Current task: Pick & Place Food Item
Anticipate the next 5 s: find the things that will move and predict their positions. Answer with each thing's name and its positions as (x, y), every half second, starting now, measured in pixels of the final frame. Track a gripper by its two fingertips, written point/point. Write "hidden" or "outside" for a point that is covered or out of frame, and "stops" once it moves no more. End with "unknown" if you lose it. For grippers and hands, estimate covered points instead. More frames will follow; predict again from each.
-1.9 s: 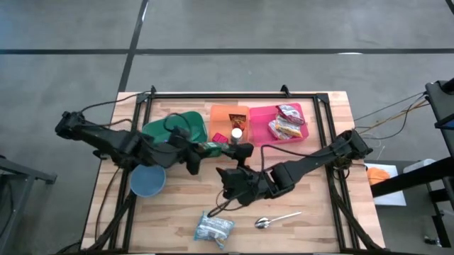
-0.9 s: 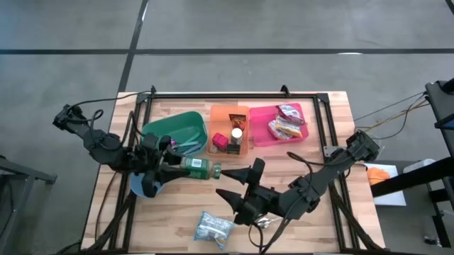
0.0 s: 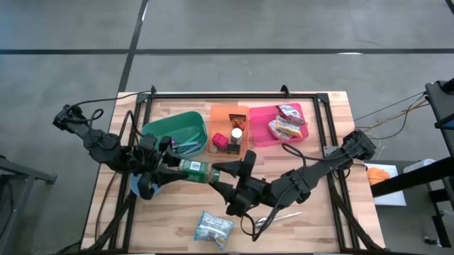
green spice bottle: (199, 172) (199, 174) (201, 162) (209, 131) (220, 112) (232, 103) (238, 110) hidden hidden hidden hidden
small brown packet: (238, 122) (238, 122) (238, 122) hidden hidden (238, 122) (238, 122) (238, 122) (237, 123) (235, 127) (233, 131)
robot's left gripper: (191, 164)/(188, 174) (193, 166)/(189, 176) (190, 160)/(185, 180) (178, 157)/(176, 172) (176, 157)/(175, 171) stops
robot's right gripper: (208, 181)/(212, 166) (208, 180)/(211, 169) (211, 169)/(215, 158) (220, 138)/(224, 126) (223, 111)/(228, 102) (235, 107)/(241, 100) (245, 114)/(248, 105) (240, 108)/(241, 99) (246, 110)/(246, 102) (248, 120)/(247, 113) (245, 124)/(244, 116)

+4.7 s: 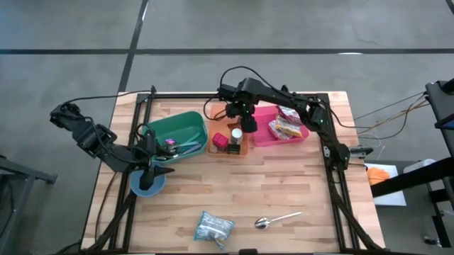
robot's right gripper: (247, 122)/(246, 114) (243, 124)/(242, 117) (244, 127)/(243, 119) (244, 128)/(244, 120) (244, 129)/(244, 119) (247, 128)/(248, 117) (245, 133)/(246, 120) (241, 175)/(238, 161) (237, 219)/(233, 205) (232, 234)/(229, 219) (229, 231)/(229, 217)

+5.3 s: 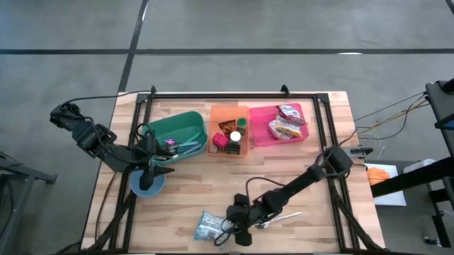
silver-blue snack bag: (214, 229) (214, 229) (213, 229) (213, 228) (218, 215) (231, 188) (243, 163) (251, 145) (259, 126) (262, 116) (262, 116)
robot's right gripper: (229, 232)/(229, 218) (228, 235)/(227, 222) (227, 231)/(227, 227) (227, 229)/(227, 229) (225, 223)/(225, 223) (231, 199)/(231, 199) (247, 166)/(247, 165) (259, 140)/(259, 140) (266, 122)/(266, 122) (273, 108)/(273, 107) (273, 109)/(273, 109)

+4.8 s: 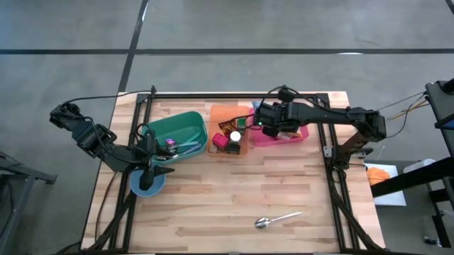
silver-blue snack bag: (263, 114) (260, 119) (261, 121) stops
metal spoon: (275, 220) (275, 220) (275, 220) (275, 220) (275, 220) (275, 220) (275, 220) (275, 220) (275, 220) (274, 221) (262, 212)
robot's left gripper: (174, 155)/(175, 170) (174, 155)/(175, 170) (174, 155)/(175, 170) (174, 155)/(175, 170) (174, 155)/(175, 170) (174, 155)/(175, 170) (175, 154)/(176, 169) (190, 156)/(190, 173) stops
robot's right gripper: (273, 107)/(274, 107) (268, 113)/(268, 113) (265, 124)/(265, 124) (264, 131)/(265, 129) (263, 132)/(268, 125) (265, 141)/(268, 133) (271, 191)/(271, 182) (275, 220)/(275, 210) (271, 226)/(271, 217) (270, 224)/(270, 221) (255, 210)/(255, 210)

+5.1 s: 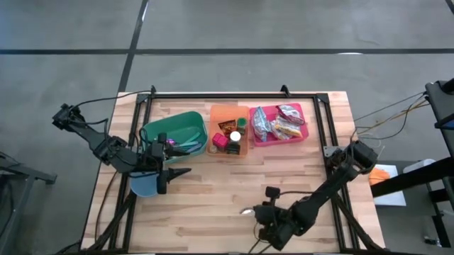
metal spoon: (259, 210) (235, 189) (219, 178) (213, 176) (213, 179) (209, 176) (201, 166) (187, 140) (177, 128) (176, 132) (179, 136)
robot's left gripper: (191, 155)/(191, 170) (195, 154)/(196, 169) (198, 157)/(199, 173) (210, 166)/(210, 183) (214, 170)/(214, 185) (214, 180)/(214, 180) (212, 174)/(212, 174) (185, 142)/(185, 142) (171, 135)/(171, 135) (171, 139)/(171, 139) (175, 146)/(175, 146)
robot's right gripper: (253, 207)/(253, 206) (233, 186)/(233, 186) (212, 174)/(212, 173) (207, 176)/(207, 176) (207, 178)/(207, 178) (207, 181)/(207, 181) (207, 185)/(206, 173) (217, 177)/(219, 165) (226, 187)/(227, 175) (233, 199)/(232, 186) (233, 199)/(233, 186)

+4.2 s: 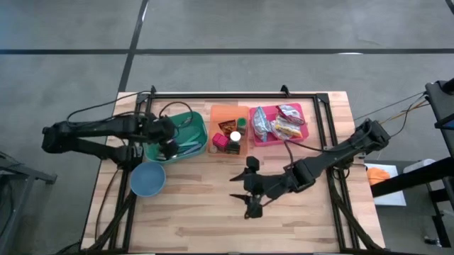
metal spoon: (175, 130) (177, 134) (179, 137) (180, 138) stops
robot's left gripper: (170, 135)/(170, 135) (171, 142)/(171, 142) (175, 148)/(175, 148) (176, 148)/(176, 149) (173, 147)/(177, 153) (171, 142)/(177, 151) (176, 133)/(181, 143) (188, 153)/(185, 164) (188, 156)/(183, 168) (188, 154)/(184, 166) (181, 160)/(176, 171)
robot's right gripper: (229, 193)/(229, 180) (233, 199)/(232, 186) (234, 199)/(233, 186) (234, 199)/(233, 186) (234, 199)/(233, 186) (234, 199)/(233, 186) (251, 190)/(250, 176) (270, 191)/(266, 178) (291, 188)/(284, 176) (294, 179)/(286, 169) (290, 177)/(283, 167)

